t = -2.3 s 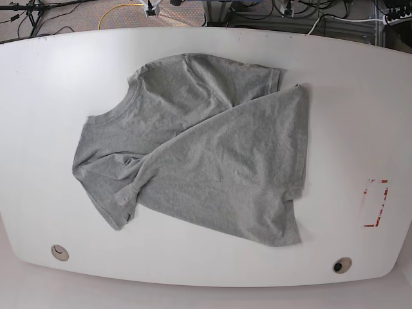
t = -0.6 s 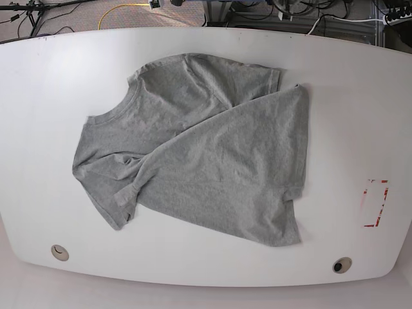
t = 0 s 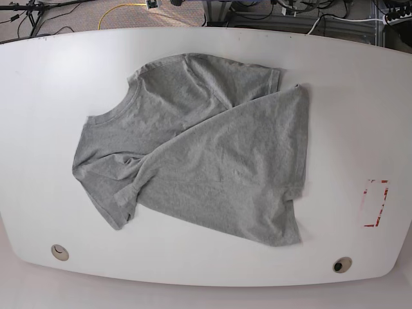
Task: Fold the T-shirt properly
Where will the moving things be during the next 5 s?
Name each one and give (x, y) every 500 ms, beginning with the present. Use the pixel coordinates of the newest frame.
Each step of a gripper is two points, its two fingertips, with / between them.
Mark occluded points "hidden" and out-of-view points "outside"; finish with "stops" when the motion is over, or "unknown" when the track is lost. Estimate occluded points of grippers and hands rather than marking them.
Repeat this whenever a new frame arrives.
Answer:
robot's left gripper: (286, 6)/(277, 5) (294, 2)/(285, 1) (295, 5)/(286, 3) (301, 1)/outside outside (332, 14)/(320, 13) (339, 39)/(322, 38) (336, 59)/(307, 56) (340, 85)/(311, 81) (347, 110)/(317, 105) (356, 118)/(328, 117)
robot's right gripper: outside (177, 9)/(152, 13) outside/(153, 4) outside outside (144, 9)/(114, 16) (144, 51)/(114, 58) (140, 86)/(103, 92) (149, 88)/(112, 91) (156, 85)/(121, 86) (149, 85)/(133, 86)

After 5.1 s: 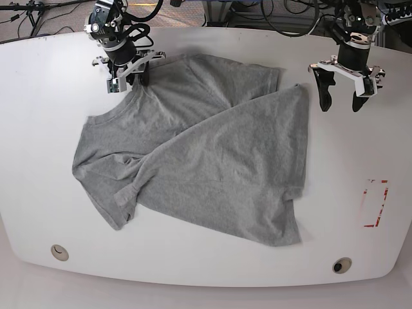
grey T-shirt: (203, 147) (203, 147) (203, 147) (203, 147) (203, 147) (201, 147) (203, 139) (213, 135) (232, 171) (229, 237) (217, 234)
robot's left gripper: (355, 115)/(328, 114) (338, 107)/(313, 107) (328, 100)/(304, 100) (312, 105)/(289, 104) (297, 106)/(293, 105) (296, 116)/(295, 116) (336, 136)/(336, 136) (384, 175)/(383, 175) (406, 216)/(406, 216) outside outside
robot's right gripper: (145, 85)/(138, 85) (143, 84)/(141, 84) (143, 84)/(141, 84) (143, 84)/(141, 84) (143, 84)/(141, 84) (141, 84)/(139, 84) (122, 98)/(120, 99) (98, 126)/(97, 127) (75, 179)/(73, 179) (41, 250)/(39, 251) (17, 264)/(15, 265)

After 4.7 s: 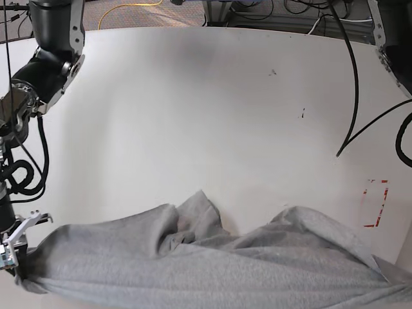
grey T-shirt: (222, 266) (214, 213) (210, 166) (222, 144) (234, 122) (235, 120) stops
robot's left gripper: outside outside (390, 170)/(389, 170) (384, 112)/(384, 112) (383, 93)/(382, 93) (392, 86)/(375, 83) (396, 87)/(373, 83) outside/(392, 104) outside/(390, 129) (391, 138)/(367, 135) (391, 137)/(367, 134)
robot's right gripper: (19, 275)/(17, 276) (35, 232)/(32, 232) (71, 149)/(69, 150) (96, 94)/(94, 94) (103, 77)/(99, 78) (109, 74)/(94, 78) (112, 73)/(92, 78) (112, 72)/(93, 77) (113, 108)/(87, 114) (104, 146)/(80, 150) (126, 147)/(104, 151)

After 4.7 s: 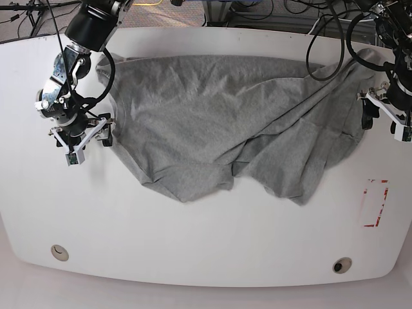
robot's left gripper: (391, 137)/(367, 133) (392, 137)/(367, 133) (391, 136)/(367, 133) (394, 141)/(370, 140) (367, 148)/(346, 150) (339, 144)/(318, 146) (340, 141)/(319, 143) (341, 140)/(326, 141) (333, 141)/(317, 141) (348, 141)/(327, 142) (339, 141)/(319, 140)
robot's right gripper: (107, 147)/(85, 149) (132, 147)/(110, 151) (136, 154)/(115, 156) (126, 153)/(125, 153) (126, 147)/(125, 147) (135, 143)/(133, 144) (134, 142)/(133, 143) (134, 142)/(133, 142) (135, 142)/(133, 142) (135, 142)/(133, 142) (139, 142)/(138, 143)

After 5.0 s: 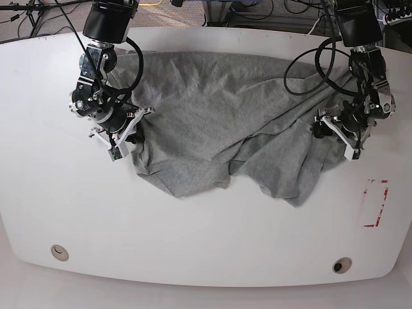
grey T-shirt: (238, 115) (238, 115) (238, 115) (238, 115) (238, 115) (238, 115) (238, 117) (238, 120) (242, 133) (245, 181) (240, 233)
robot's left gripper: (339, 141)/(319, 140) (337, 142)/(318, 140) (333, 138)/(315, 135) (334, 143)/(315, 138) (332, 138)/(314, 134) (325, 139)/(321, 138) (325, 144)/(324, 144) (354, 167)/(353, 167) (376, 206)/(375, 206) outside outside
robot's right gripper: (139, 142)/(138, 143) (139, 142)/(138, 143) (139, 143)/(138, 143) (139, 143)/(138, 143) (139, 143)/(138, 143) (139, 143)/(138, 143) (137, 143)/(136, 144) (129, 148)/(127, 148) (114, 180)/(113, 181) (77, 238)/(76, 238) (39, 299)/(37, 300)

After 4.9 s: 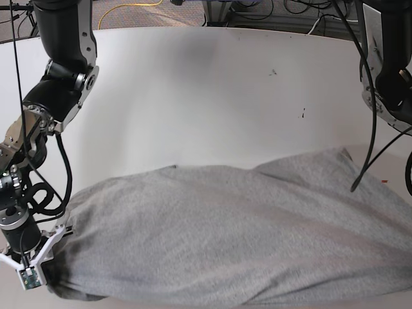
grey T-shirt: (242, 234) (234, 231) (225, 228) (224, 203) (226, 170) (229, 137) (229, 124) (229, 117) stops
robot's left gripper: outside outside outside outside (404, 133)/(403, 133) (397, 103)/(396, 103) (398, 91)/(398, 91) outside/(394, 80) outside/(396, 95) outside/(403, 107) (404, 116)/(381, 112)
robot's right gripper: (49, 281)/(48, 281) outside (41, 274)/(39, 274) (67, 177)/(66, 178) (88, 114)/(86, 114) (95, 82)/(93, 83) (96, 68)/(95, 68) (108, 57)/(84, 64) (109, 60)/(81, 67) (106, 61)/(78, 67) (116, 86)/(89, 93)

